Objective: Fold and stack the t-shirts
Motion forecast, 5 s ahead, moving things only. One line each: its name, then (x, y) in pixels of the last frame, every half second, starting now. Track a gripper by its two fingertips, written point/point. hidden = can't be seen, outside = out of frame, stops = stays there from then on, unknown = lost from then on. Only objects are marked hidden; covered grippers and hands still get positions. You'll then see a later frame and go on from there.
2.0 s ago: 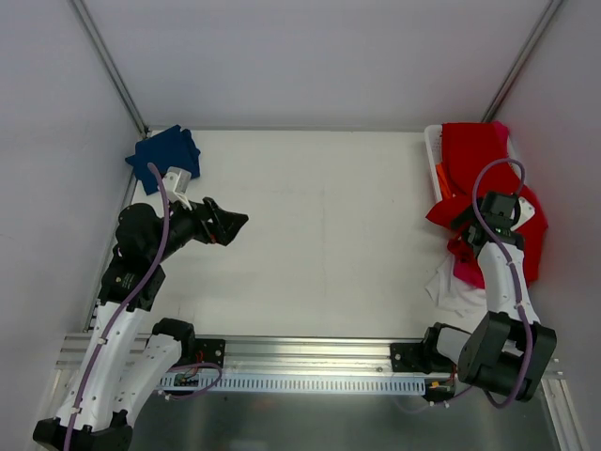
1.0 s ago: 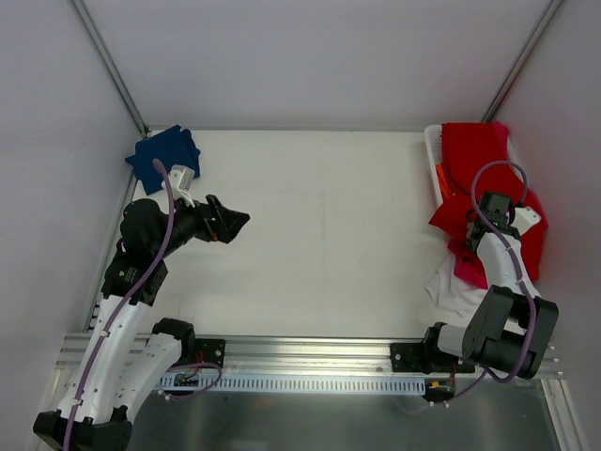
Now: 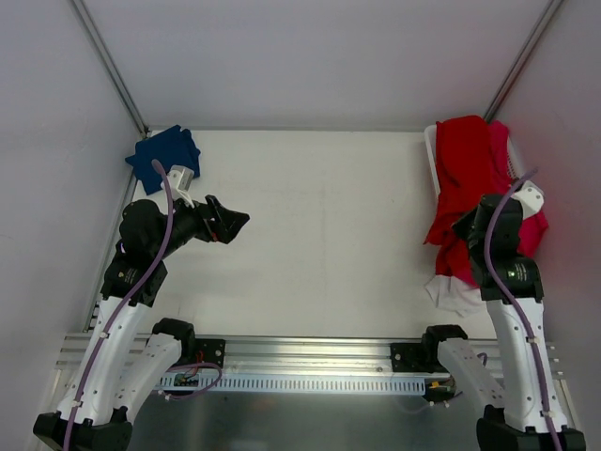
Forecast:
red t-shirt: (465, 195) (396, 200) (377, 218) (343, 251) (334, 259) stops
robot's left gripper: (221, 207)/(247, 213) (219, 206)/(246, 212) (219, 206)/(246, 212) (218, 206)/(245, 212) (218, 206)/(246, 213) (239, 215)/(265, 219) (234, 225)/(264, 229) (227, 223)/(258, 228) stops
robot's right gripper: (465, 216)/(466, 216) (326, 210)/(326, 210) (288, 249)/(288, 249) (256, 268)/(262, 266) (306, 290)/(341, 281) (297, 301)/(327, 291) (271, 262)/(295, 254) (259, 280)/(280, 272) (261, 282)/(276, 276) (270, 282)/(270, 282) (292, 268)/(292, 268)

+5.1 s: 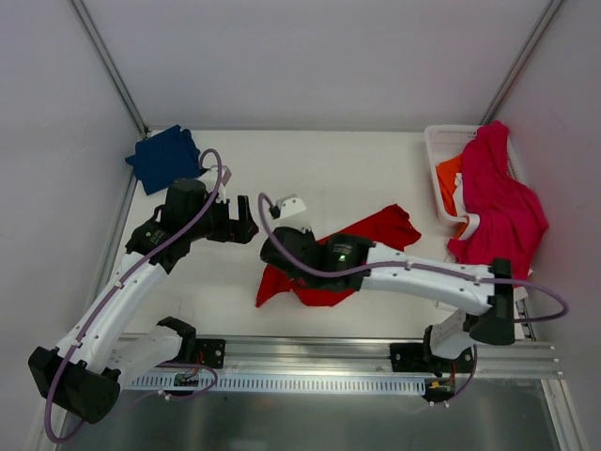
red t-shirt: (338, 257) (302, 231) (315, 256) (334, 268) (282, 262) (299, 233) (241, 226) (357, 213) (374, 234) (381, 259) (388, 283)
robot's left gripper: (227, 223)/(258, 228) (227, 223)/(258, 228) (218, 218)/(250, 223) (237, 223)/(263, 230) (196, 217)/(228, 227) (192, 224)/(225, 232) (196, 226)/(228, 235) (198, 226)/(230, 235) (206, 227)/(237, 237) (266, 251)/(291, 258) (315, 275)/(343, 282)
robot's right gripper: (293, 256)/(293, 256) (315, 166)/(316, 165) (336, 209)/(337, 209) (340, 216)/(340, 215) (255, 226)/(256, 225) (286, 124)/(287, 124) (228, 107)/(229, 107) (468, 61)/(470, 61) (414, 214)/(415, 214) (419, 223)/(420, 223) (425, 230)/(426, 230)

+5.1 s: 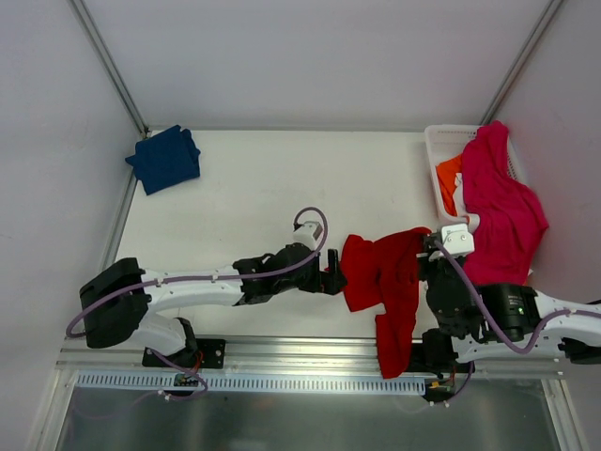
red t-shirt: (389, 286) (389, 287) (389, 287) (389, 287) (389, 287) (389, 287) (389, 287) (388, 287) (386, 287) (352, 284) (318, 264)
robot's left gripper: (318, 276)/(347, 281) (350, 304)/(380, 306) (342, 307)/(370, 305) (343, 310)/(369, 306) (358, 308)/(381, 300) (361, 308)/(378, 303) (352, 304)/(369, 298) (349, 300)/(355, 297) (348, 297)/(349, 297) (310, 243)/(310, 243) (187, 187)/(188, 187)
robot's right gripper: (425, 232)/(426, 232) (427, 237)/(428, 237) (427, 238)/(428, 238) (428, 238)/(429, 238) (429, 239)/(430, 239) (429, 241)/(430, 241) (428, 241)/(429, 241) (427, 241)/(428, 241) (426, 243)/(426, 243) (417, 237)/(418, 237) (433, 217)/(434, 217)

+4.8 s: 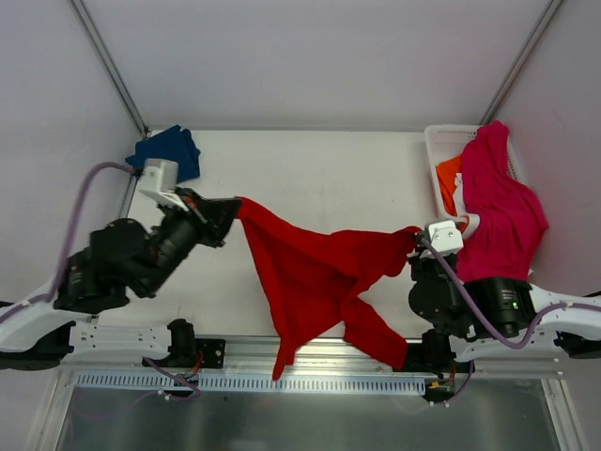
red t-shirt: (319, 280) (316, 248) (291, 260) (321, 312) (308, 270) (305, 263) (294, 244) (291, 224) stops
robot's left gripper: (242, 199)/(242, 200) (144, 172)/(145, 172) (63, 196)/(63, 197) (155, 209)/(156, 209) (245, 190)/(246, 191) (241, 181)/(241, 181) (210, 159)/(211, 159) (199, 155)/(199, 155) (176, 157)/(202, 146) (206, 164)/(234, 151) (213, 179)/(238, 167)
robot's right gripper: (418, 232)/(419, 232) (474, 193)/(475, 193) (460, 242)/(460, 241) (471, 226)/(471, 225) (385, 203)/(385, 203) (393, 191)/(394, 191) (369, 165)/(370, 165) (369, 146)/(374, 145) (382, 157)/(410, 153) (334, 130)/(366, 128) (335, 183)/(363, 181)

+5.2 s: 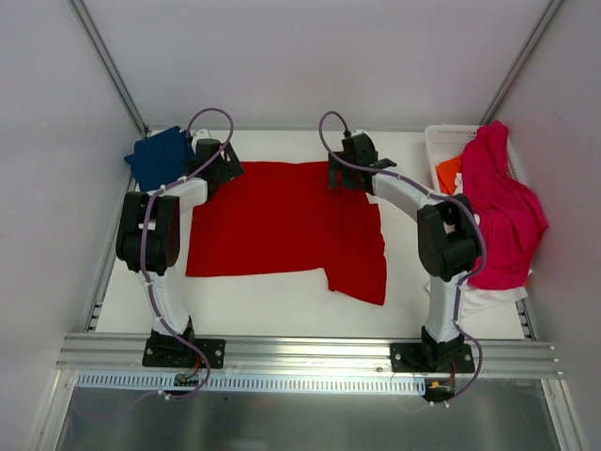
robot's left gripper: (213, 179)/(238, 167) (215, 181)/(241, 170) (217, 182)/(243, 171) (219, 184)/(244, 173) (216, 185)/(240, 174) (217, 185)/(241, 174) (218, 183)/(242, 172) (219, 183)/(243, 173) (221, 178)/(245, 168) (217, 224)/(245, 214) (217, 256)/(245, 247)
robot's right gripper: (334, 184)/(362, 182) (335, 187)/(354, 186) (339, 181)/(353, 181) (347, 180)/(347, 180) (338, 150)/(338, 150) (322, 142)/(322, 142) (336, 116)/(336, 116) (338, 114)/(361, 126) (359, 125)/(394, 137) (366, 215)/(399, 221) (379, 271)/(409, 284)

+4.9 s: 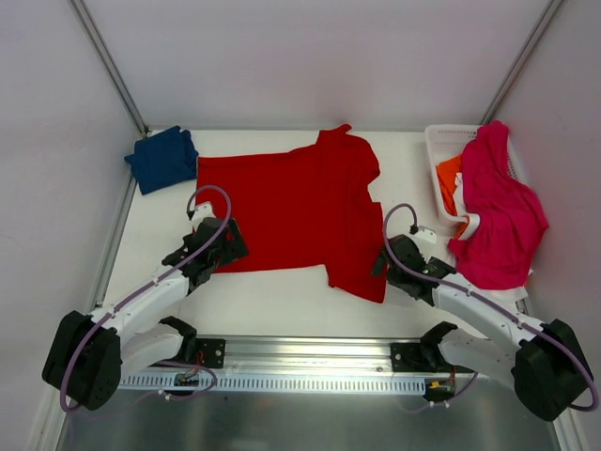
red t-shirt: (295, 213) (295, 213) (296, 216) (302, 227) (303, 230) (305, 232) stops
robot's left gripper: (215, 255)/(243, 245) (221, 259)/(250, 250) (219, 263)/(248, 254) (216, 267)/(244, 257) (208, 286)/(241, 275) (190, 311)/(217, 288) (188, 315)/(210, 290) (191, 310)/(204, 293) (195, 297)/(202, 288) (201, 287)/(201, 287) (210, 284)/(211, 283)
robot's right gripper: (380, 268)/(411, 281) (367, 274)/(395, 287) (352, 292)/(353, 292) (377, 311)/(377, 311) (393, 302)/(393, 303) (392, 296)/(392, 296) (395, 295)/(395, 295) (395, 295)/(395, 296) (394, 296)/(395, 296) (395, 296)/(396, 296) (403, 293)/(403, 293)

